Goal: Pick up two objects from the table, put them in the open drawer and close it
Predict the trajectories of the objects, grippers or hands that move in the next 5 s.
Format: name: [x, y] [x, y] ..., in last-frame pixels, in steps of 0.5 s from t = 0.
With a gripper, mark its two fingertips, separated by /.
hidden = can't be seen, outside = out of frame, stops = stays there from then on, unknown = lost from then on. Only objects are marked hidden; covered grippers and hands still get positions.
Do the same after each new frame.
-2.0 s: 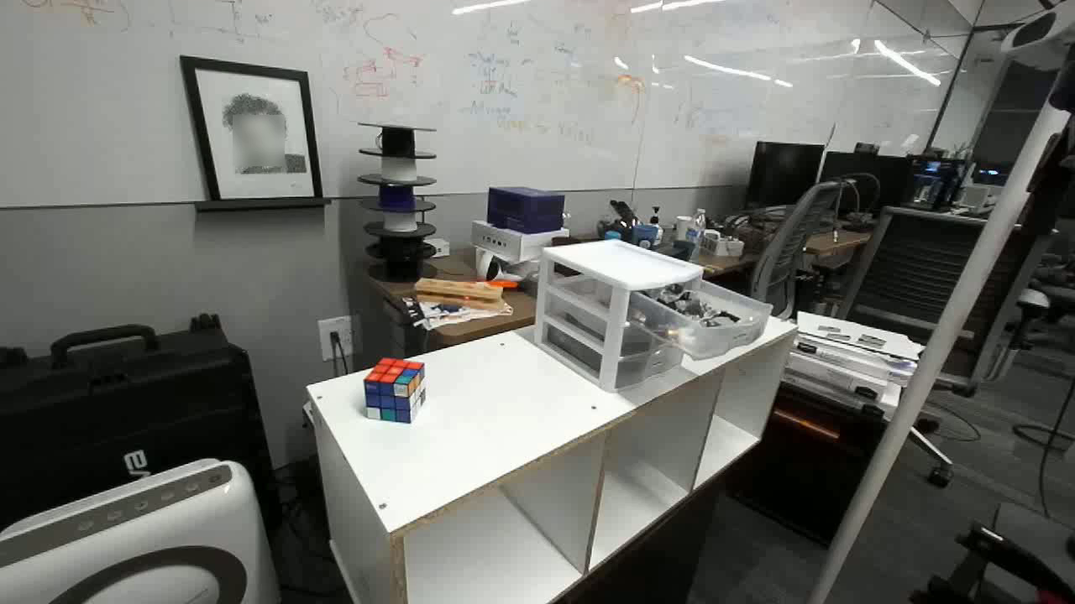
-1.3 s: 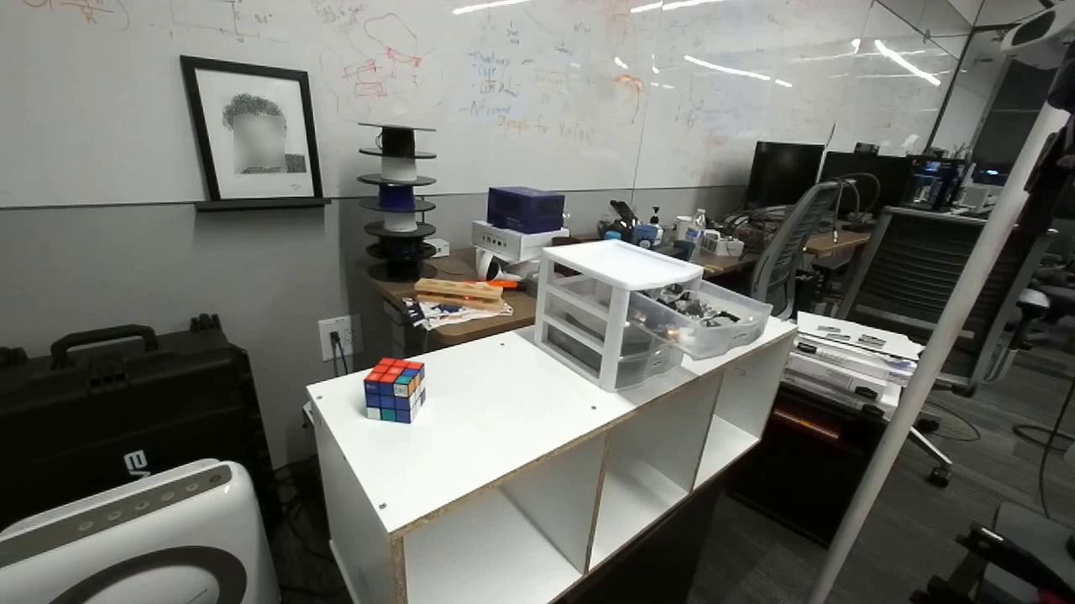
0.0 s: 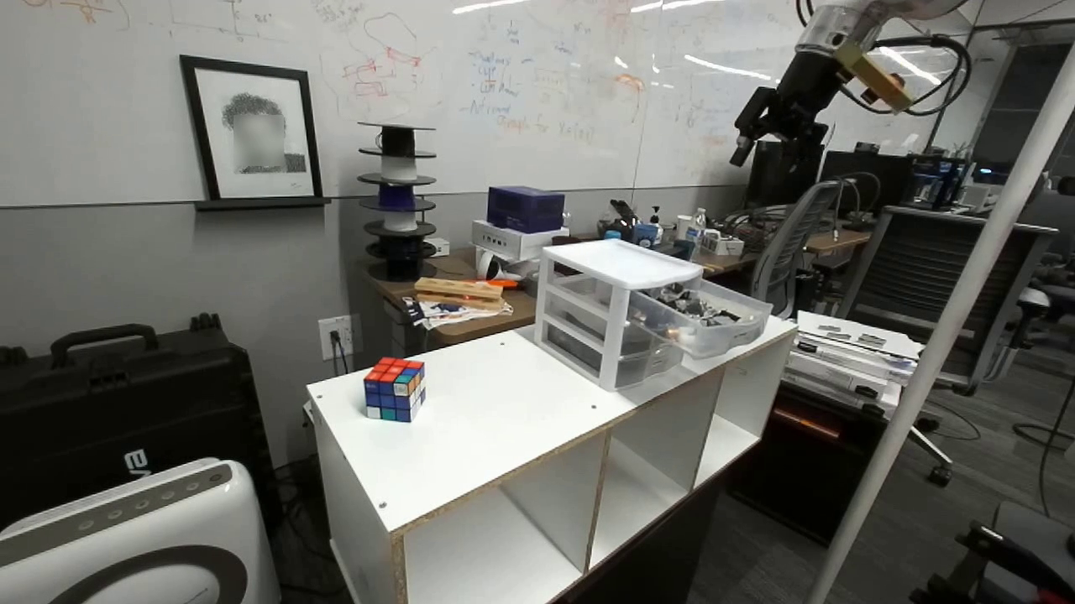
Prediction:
gripper: [773, 186]/[738, 169] [729, 220]/[688, 203] [692, 262]/[652, 247] [684, 292]/[644, 279] [678, 315]/[640, 305] [674, 321]/[659, 319] [668, 315]/[668, 315] [663, 266]/[663, 266] [666, 213]/[665, 213] [677, 207]/[676, 207] [686, 215]/[686, 215]

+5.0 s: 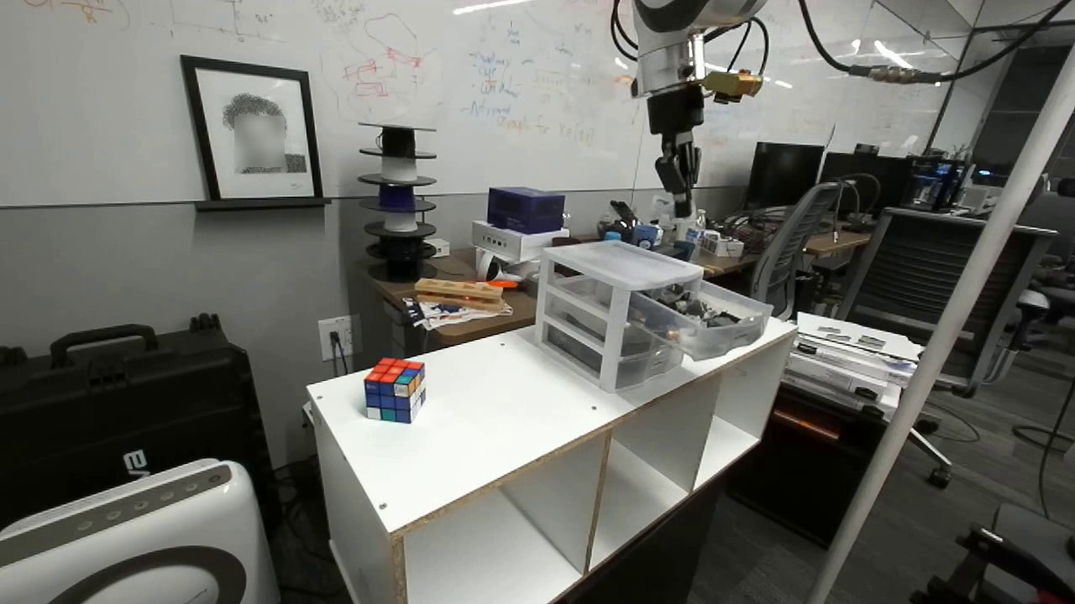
small clear plastic bag: [662, 215] [658, 223] [701, 252] [752, 283] [784, 271] [764, 247] [738, 275] [710, 271] [707, 283] [704, 295] [701, 305]
gripper: [686, 215]/[686, 215] [685, 227]/[685, 227] [727, 263]/[727, 264] [791, 303]/[791, 303] [814, 290]/[814, 291] [786, 272]/[785, 272] [757, 306]/[757, 306] [718, 291]/[718, 291] [704, 293]/[704, 293] [724, 329]/[724, 330] [722, 310]/[702, 316]

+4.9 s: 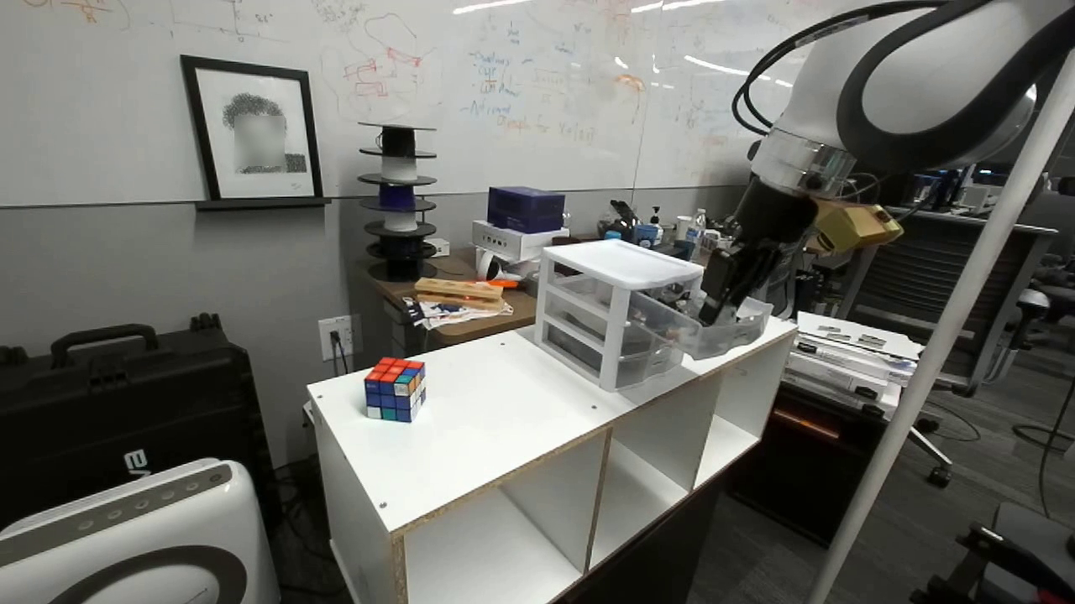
gripper: [723, 315]/[707, 322] [755, 239]/[730, 250] [855, 204]/[847, 204] [856, 208]/[849, 208] [846, 211]/[841, 213] [785, 221]/[797, 232] [763, 269]/[784, 283] [745, 284]/[767, 299] [731, 296]/[754, 312] [734, 307]/[758, 321] [738, 323]/[753, 331]

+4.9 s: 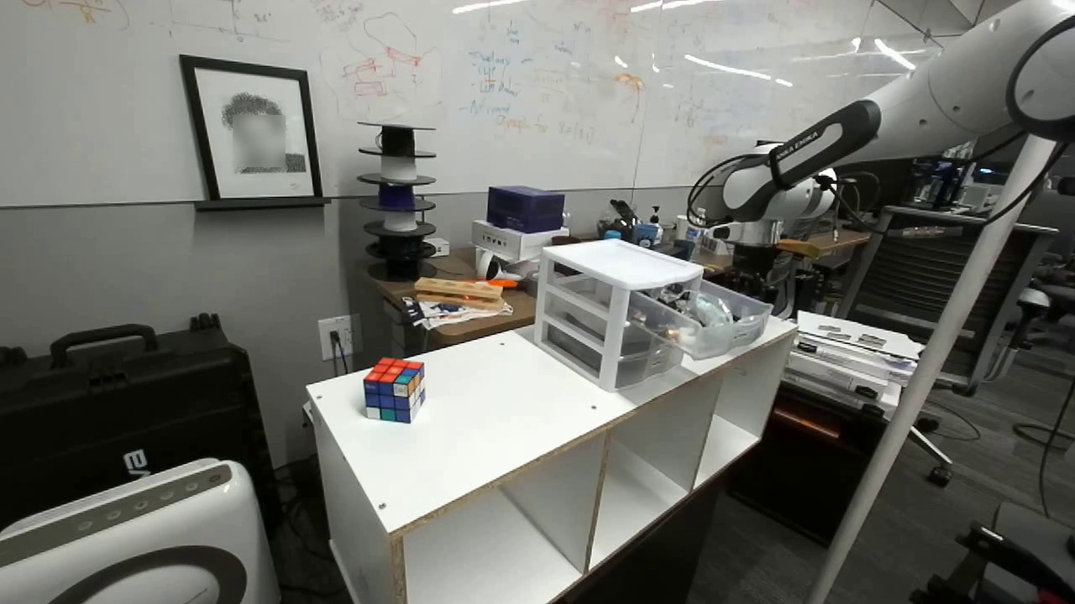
small dark metal part: hidden hidden hidden [746, 232] [745, 240] [743, 255] [738, 271] [725, 292] [718, 305] stops
gripper: [737, 323]/[755, 332] [741, 325]/[746, 328] [737, 312]/[742, 315] [742, 262]/[747, 265] [755, 230]/[761, 233] [745, 234]/[752, 238] [738, 273]/[747, 278] [722, 299]/[730, 305] [707, 299]/[727, 313] [697, 241]/[720, 266] [732, 225]/[737, 245]

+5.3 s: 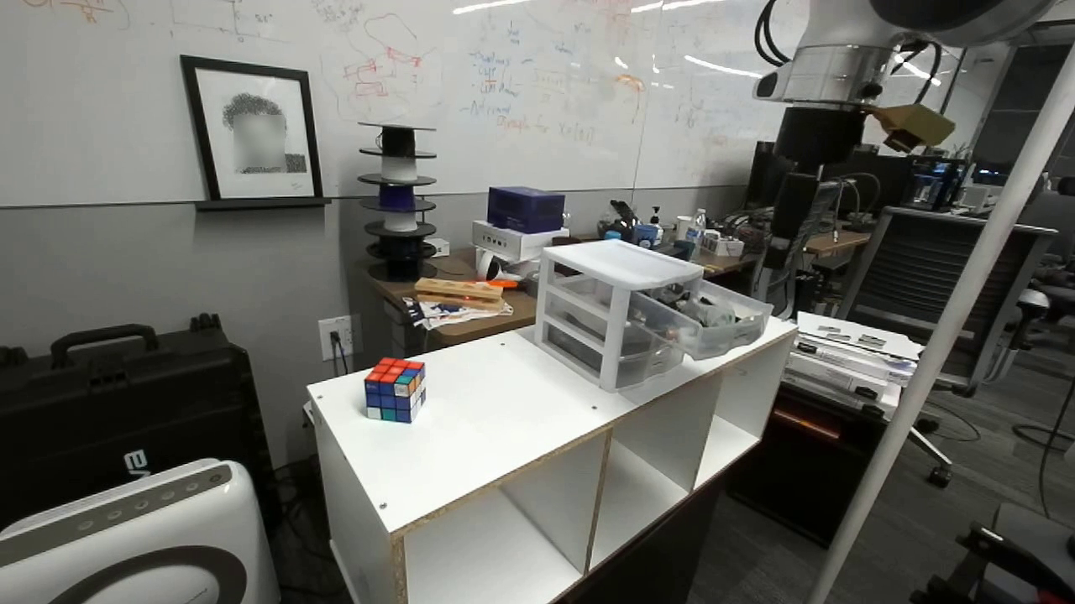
small clear plastic bag: [705, 312] [705, 312] [705, 312] [705, 312] [699, 310] [688, 303] [675, 299] [654, 293] [645, 290] stops
small dark metal part: [716, 310] [716, 310] [716, 310] [716, 310] [710, 309] [698, 303] [684, 299] hidden hidden hidden hidden
clear plastic drawer: [699, 314] [699, 314] [699, 314] [699, 314] [692, 311] [678, 304] [665, 299] [644, 291] [635, 287] stops
gripper: [780, 251]/[773, 268] [839, 283]/[823, 299] [816, 313]/[797, 335] [796, 348]/[781, 367] [756, 345]/[753, 349] [740, 342]/[740, 342] [719, 346]/[719, 346] [713, 347]/[713, 347] [697, 256]/[696, 256] [699, 226]/[698, 227] [735, 248]/[734, 248]

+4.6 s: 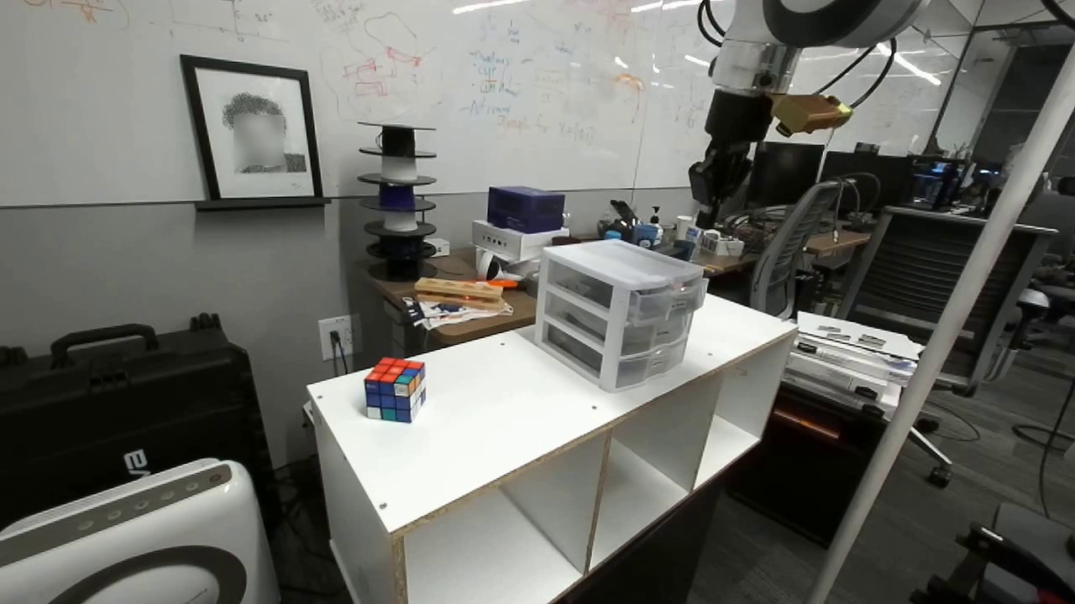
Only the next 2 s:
gripper: [704, 228]/[704, 228] [737, 258]/[737, 258] [711, 310]/[711, 310] [690, 309]/[690, 309] [690, 307]/[690, 307]

